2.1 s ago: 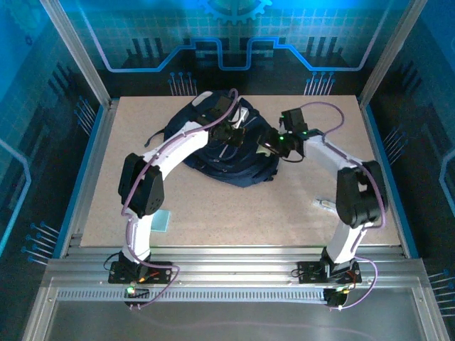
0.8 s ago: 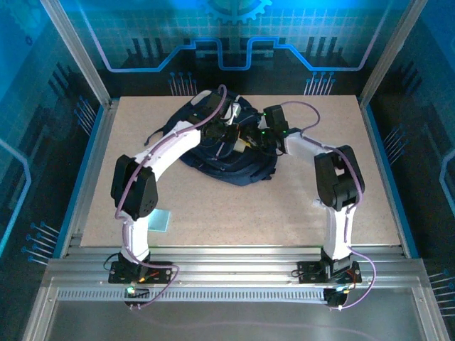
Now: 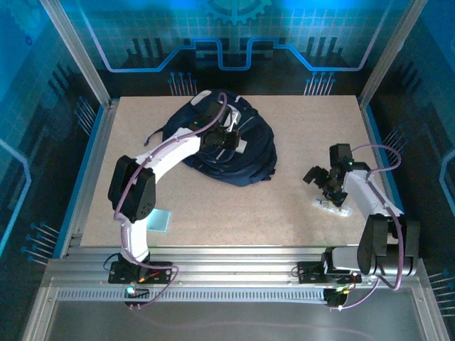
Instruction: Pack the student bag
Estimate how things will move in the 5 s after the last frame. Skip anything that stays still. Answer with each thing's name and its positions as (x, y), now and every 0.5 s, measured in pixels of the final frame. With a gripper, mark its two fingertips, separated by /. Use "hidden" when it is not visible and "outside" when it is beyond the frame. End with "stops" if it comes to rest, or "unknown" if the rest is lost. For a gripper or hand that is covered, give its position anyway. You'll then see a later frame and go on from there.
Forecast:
clear plastic stationery case: (332, 207) (330, 199) (329, 192) (328, 187) (314, 175) (292, 156) hidden hidden hidden hidden hidden
robot's left gripper: (236, 142)/(236, 142) (235, 143)/(235, 143) (235, 142)/(235, 142) (235, 142)/(235, 142) (234, 139)/(235, 139) (234, 137)/(235, 137) (234, 136)/(234, 136) (234, 136)/(235, 136) (199, 139)/(223, 138) (165, 183)/(191, 177) (143, 215)/(165, 199)
robot's right gripper: (309, 182)/(329, 199) (311, 195)/(325, 217) (316, 174)/(333, 191) (314, 184)/(329, 196) (316, 178)/(324, 184) (257, 147)/(264, 151) (237, 137)/(248, 145) (236, 136)/(238, 138) (247, 144)/(262, 150) (257, 158)/(280, 161) (256, 164)/(278, 168)

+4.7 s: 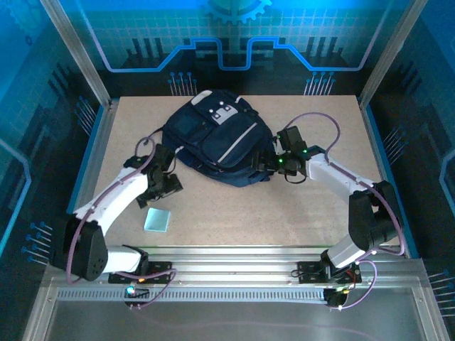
light blue notepad: (157, 220) (157, 220) (159, 215) (160, 207) (174, 187) (203, 158) (217, 149) (218, 145) (220, 146) (223, 148) (225, 149)
robot's left gripper: (149, 201)/(174, 190) (143, 223)/(164, 206) (153, 226)/(165, 204) (157, 218)/(166, 201) (170, 194)/(177, 185) (198, 164)/(204, 155) (215, 154)/(220, 144) (219, 155)/(223, 145) (221, 156)/(224, 148) (225, 158)/(228, 150) (227, 158)/(230, 151)
robot's right gripper: (257, 164)/(279, 167) (255, 164)/(277, 168) (254, 166)/(276, 170) (254, 166)/(276, 170) (246, 166)/(266, 171) (231, 157)/(244, 166) (223, 154)/(230, 163) (223, 153)/(229, 162) (234, 154)/(239, 164) (232, 145)/(236, 156) (233, 148)/(234, 153)

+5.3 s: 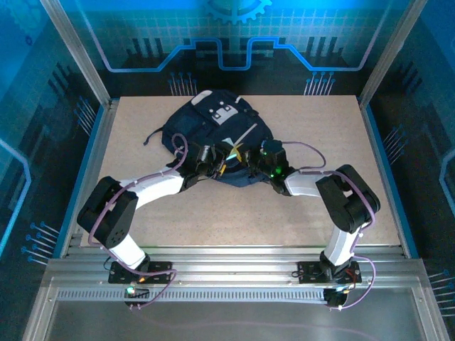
navy blue backpack: (220, 138) (220, 138) (220, 138) (220, 138) (221, 140) (223, 144) (223, 144) (223, 145) (224, 145) (226, 146) (229, 145)
light blue notepad: (227, 149) (268, 142) (283, 149) (283, 154) (270, 154) (244, 145) (241, 145) (242, 145) (245, 146) (245, 148) hidden
robot's left gripper: (224, 164)/(231, 149) (228, 147)/(243, 138) (236, 148)/(251, 154) (240, 154)/(241, 154) (234, 134)/(235, 134) (241, 138)/(241, 138) (240, 136)/(241, 136) (240, 135)/(241, 135) (243, 135)/(243, 135) (245, 134)/(245, 134) (246, 133)/(258, 130)
robot's right gripper: (236, 148)/(236, 149) (280, 139)/(280, 140) (309, 151)/(310, 152) (307, 155)/(308, 155) (280, 149)/(281, 150) (247, 138)/(248, 139) (246, 139)/(246, 140) (247, 136)/(248, 137) (252, 141)/(253, 143) (248, 134)/(254, 141) (277, 125)/(290, 133)

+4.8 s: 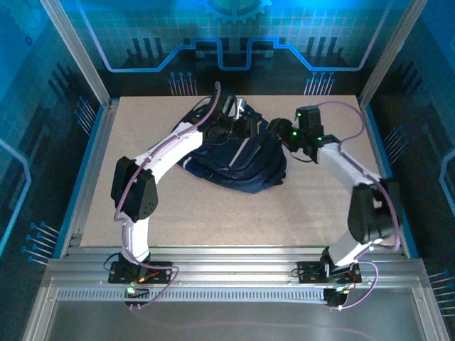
robot's left gripper: (247, 132)/(255, 131) (225, 143)/(241, 139) (197, 159)/(212, 152) (186, 159)/(200, 150) (188, 158)/(201, 149) (186, 153)/(199, 144) (186, 158)/(199, 149) (188, 158)/(201, 148) (197, 160)/(210, 151) (205, 159)/(218, 150) (206, 158)/(219, 148)
robot's right gripper: (269, 128)/(279, 137) (261, 140)/(275, 145) (221, 168)/(235, 169) (211, 161)/(227, 155) (229, 173)/(244, 165) (230, 175)/(246, 171) (228, 171)/(238, 171) (223, 163)/(233, 161) (233, 172)/(241, 170) (234, 175)/(241, 173) (236, 172)/(236, 172)

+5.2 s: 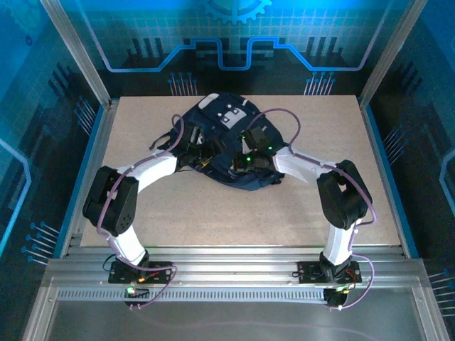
navy blue backpack: (228, 142) (229, 141) (229, 139) (229, 139) (228, 139) (226, 138) (224, 137) (223, 137) (222, 138) stops
robot's left gripper: (209, 159)/(222, 149) (220, 154)/(220, 154) (222, 150)/(222, 150) (222, 151)/(222, 150) (220, 151)/(220, 150) (220, 151)/(220, 151) (216, 149)/(216, 149) (214, 150)/(215, 150) (212, 150)/(212, 149) stops
robot's right gripper: (236, 166)/(236, 166) (232, 169)/(232, 169) (236, 169)/(249, 168) (236, 172)/(248, 171) (238, 172)/(244, 172) (235, 173)/(241, 173) (238, 172)/(238, 172) (253, 168)/(254, 168) (251, 168)/(258, 166) (230, 171)/(242, 168) (227, 172)/(237, 170)

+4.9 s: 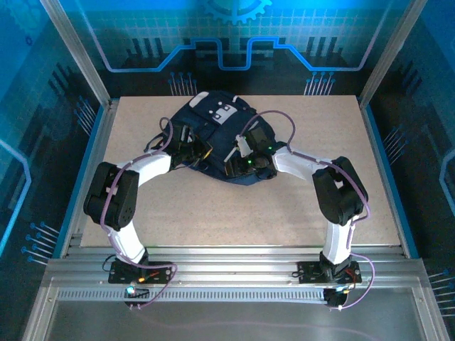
robot's left gripper: (210, 149)/(210, 149) (212, 150)/(213, 150) (213, 150)/(213, 150) (213, 150)/(213, 150) (211, 150)/(211, 150) (212, 149)/(212, 149) (207, 149)/(208, 149) (207, 147)/(207, 147) (206, 147)/(207, 147) (206, 147)/(206, 147) (205, 142)/(206, 141)
robot's right gripper: (228, 171)/(238, 169) (219, 176)/(228, 174) (228, 170)/(240, 168) (234, 169)/(236, 169) (235, 170)/(236, 170) (247, 166)/(247, 166) (263, 161)/(263, 161) (248, 165)/(257, 163) (236, 163)/(244, 159) (242, 164)/(243, 163) (234, 166)/(234, 166)

